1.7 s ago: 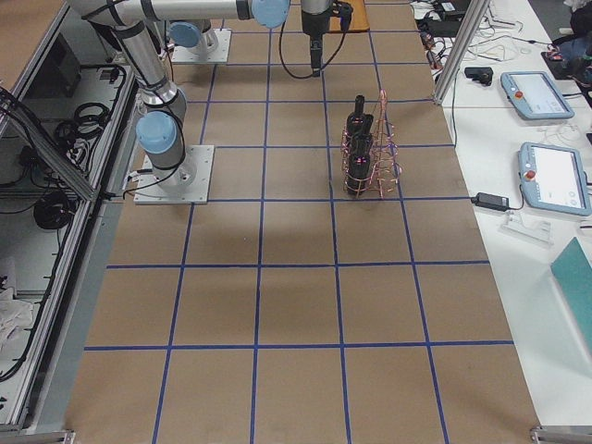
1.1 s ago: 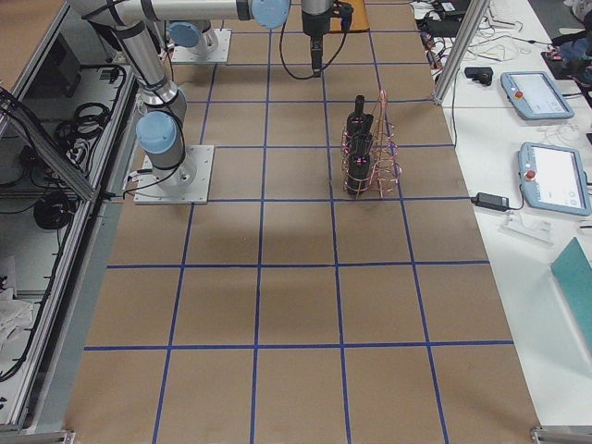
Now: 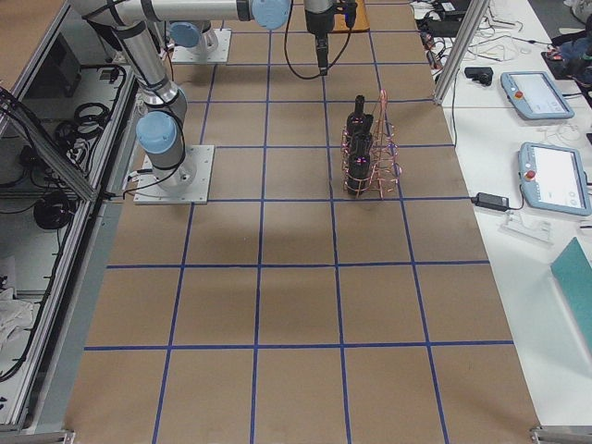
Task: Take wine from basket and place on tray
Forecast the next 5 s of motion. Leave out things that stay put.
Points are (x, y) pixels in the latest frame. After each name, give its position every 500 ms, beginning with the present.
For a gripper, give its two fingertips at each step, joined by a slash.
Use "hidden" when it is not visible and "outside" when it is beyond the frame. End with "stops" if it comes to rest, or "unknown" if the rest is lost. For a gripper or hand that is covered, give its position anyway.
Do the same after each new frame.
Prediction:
robot's right gripper: (324, 57)/(324, 75) (329, 58)/(330, 78) (345, 78)/(350, 99) (355, 97)/(362, 116) (361, 105)/(368, 123) (364, 110)/(368, 127) (366, 115)/(370, 132) (367, 121)/(369, 134) (366, 125)/(367, 138) stops

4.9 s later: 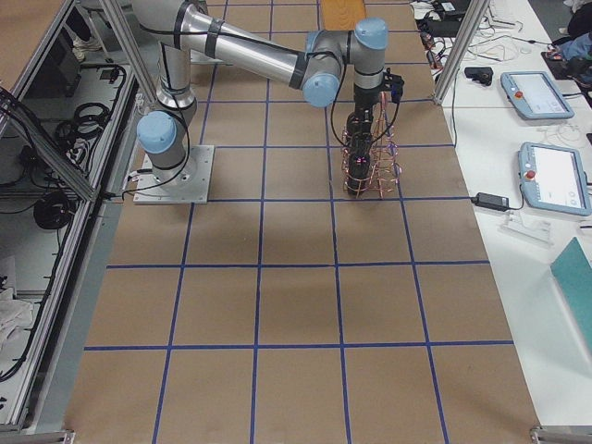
dark wine bottle: (361, 147) (361, 146) (361, 145) (359, 139) (357, 133) (354, 127) (351, 120) (343, 108) (332, 94) (326, 80) (324, 68)
robot's right gripper: (364, 124)/(365, 136) (368, 126)/(368, 133) (369, 125)/(369, 133) (367, 126)/(367, 133) (369, 117)/(369, 124) (365, 100)/(365, 107) (359, 93)/(359, 100) (354, 85)/(355, 92) (342, 68)/(343, 74) (333, 50)/(333, 57) (329, 44)/(328, 50)

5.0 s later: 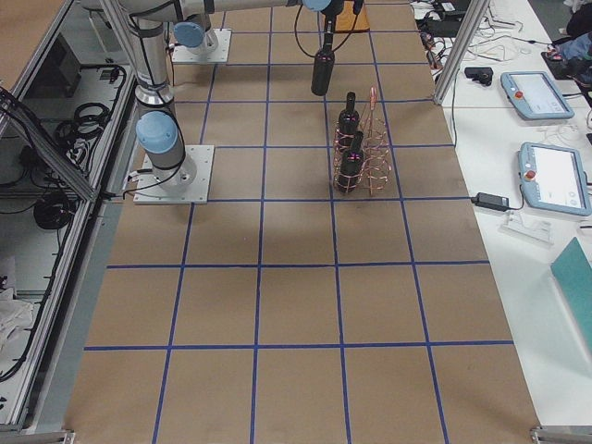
dark wine bottle: (324, 67) (314, 64) (304, 61) (298, 61) stops
robot's left gripper: outside outside outside outside outside outside outside outside/(297, 2) (295, 7)/(298, 18) (296, 19)/(300, 30) (296, 29)/(300, 39)
robot's right gripper: (329, 43)/(328, 49) (319, 38)/(318, 43) (309, 39)/(307, 44) (303, 41)/(301, 46) (308, 32)/(303, 44) (324, 32)/(320, 47) (344, 43)/(343, 58) (348, 47)/(348, 62) (343, 48)/(343, 64) (333, 49)/(336, 66) (327, 57)/(331, 74)

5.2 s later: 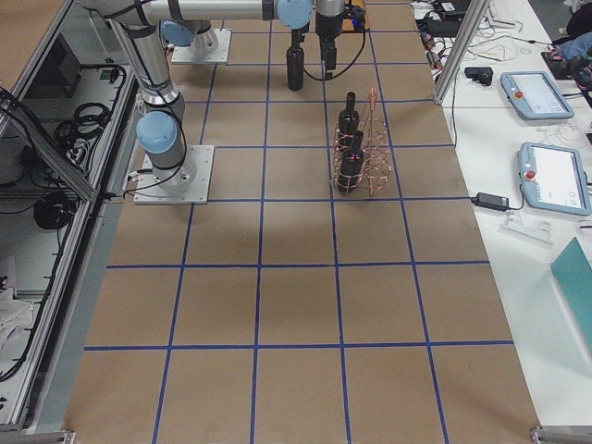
dark wine bottle: (295, 63) (295, 63) (295, 63) (295, 63) (295, 63) (295, 63) (295, 63) (295, 63) (299, 61) (304, 57) (322, 40)
robot's left gripper: (295, 32)/(300, 42) (293, 35)/(297, 45) (295, 33)/(299, 44) (296, 34)/(300, 44) (296, 35)/(299, 45) (295, 35)/(299, 45) (295, 36)/(298, 45) (294, 39)/(297, 46) (293, 42)/(295, 47) (302, 33)/(303, 37) (319, 4)/(320, 7)

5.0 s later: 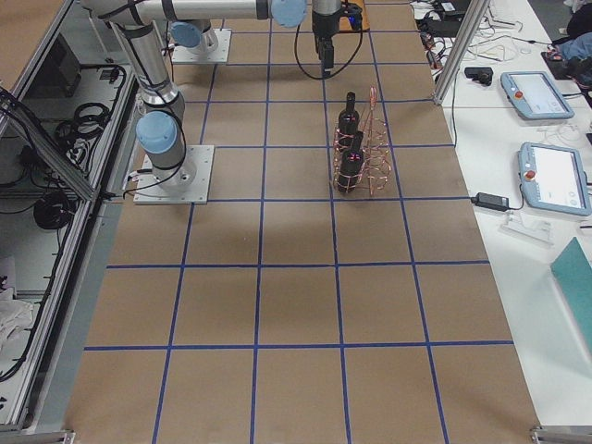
dark wine bottle: (323, 39) (334, 28) (345, 16) (354, 7) stops
robot's left gripper: (320, 2)/(321, 5) outside outside outside outside outside outside outside outside outside outside

